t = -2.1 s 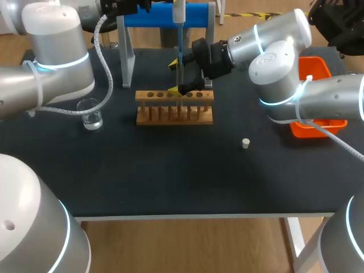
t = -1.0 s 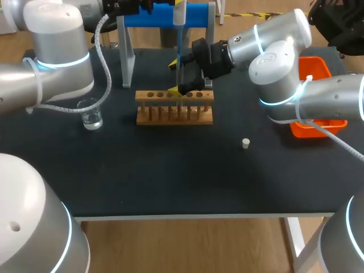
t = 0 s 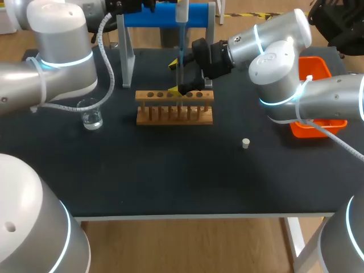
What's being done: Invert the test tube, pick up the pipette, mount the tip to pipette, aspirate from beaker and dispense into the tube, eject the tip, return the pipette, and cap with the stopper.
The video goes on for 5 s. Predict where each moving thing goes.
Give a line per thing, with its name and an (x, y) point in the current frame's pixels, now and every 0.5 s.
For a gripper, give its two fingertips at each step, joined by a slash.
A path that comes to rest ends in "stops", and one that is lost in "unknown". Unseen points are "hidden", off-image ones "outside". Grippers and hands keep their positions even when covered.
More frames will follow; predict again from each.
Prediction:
white pipette with blue tip: (182, 12) (183, 13) (183, 14) (183, 14) (183, 15) (183, 17) (184, 18) (183, 20) (183, 20) stops
robot's left gripper: outside outside outside outside outside outside outside outside/(192, 2) outside/(192, 3) outside/(191, 4) (189, 1)/(191, 7)

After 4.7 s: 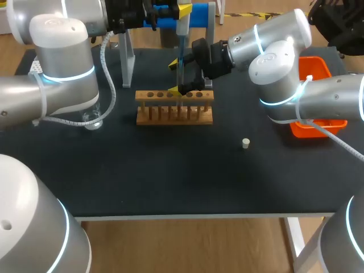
white pipette with blue tip: (183, 22) (182, 23) (182, 25) (181, 27) stops
robot's left gripper: outside/(192, 5) (189, 2)/(191, 8) (188, 5)/(190, 10) (186, 7)/(189, 13) (186, 9)/(189, 14) stops
robot's right gripper: (168, 91)/(168, 70) (168, 91)/(168, 70) (168, 91)/(168, 70) (168, 91)/(168, 70) (168, 91)/(168, 70) (168, 91)/(168, 70) (168, 91)/(168, 70) (174, 88)/(174, 67) (194, 79)/(195, 57) (214, 58)/(218, 34) (233, 22)/outside

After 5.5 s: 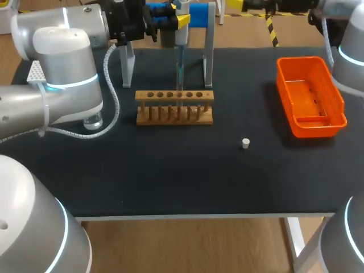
robot's right gripper: outside outside outside outside outside outside outside outside outside outside (231, 43)/(227, 21)

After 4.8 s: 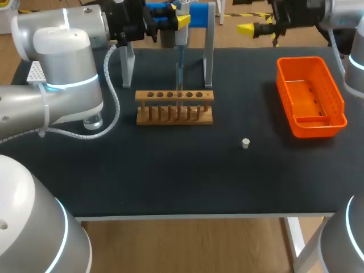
robot's right gripper: (234, 26)/(230, 1) (219, 62)/(216, 41) (203, 77)/(199, 58) (186, 85)/(183, 65) (177, 90)/(174, 70) (171, 92)/(170, 71) (167, 93)/(167, 72) stops

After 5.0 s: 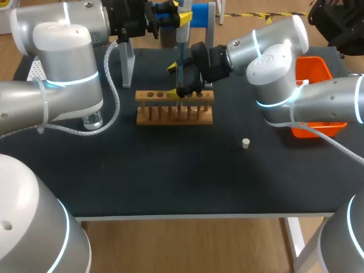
white pipette with blue tip: (183, 27) (185, 24) (187, 21) (189, 18) (190, 16) (192, 15) (190, 14) (186, 25) (181, 44) (178, 60) (181, 68)
robot's left gripper: (189, 7)/(192, 13) (192, 4)/(195, 10) outside/(198, 5) outside/(200, 2) outside outside outside outside/(194, 1) (177, 22)/(181, 28) (184, 42)/(188, 48) (186, 47)/(189, 54)

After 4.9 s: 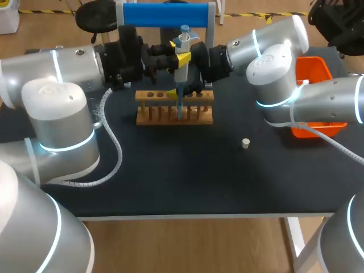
robot's left gripper: (187, 47)/(190, 53) (182, 51)/(185, 57) stops
robot's right gripper: (166, 94)/(166, 73) (166, 94)/(166, 73) (166, 94)/(167, 73) (180, 88)/(182, 68) (200, 84)/(201, 65) (223, 76)/(220, 56) (217, 80)/(213, 57) (197, 78)/(193, 55) (181, 78)/(177, 59) (173, 77)/(170, 60) (169, 76)/(166, 61)

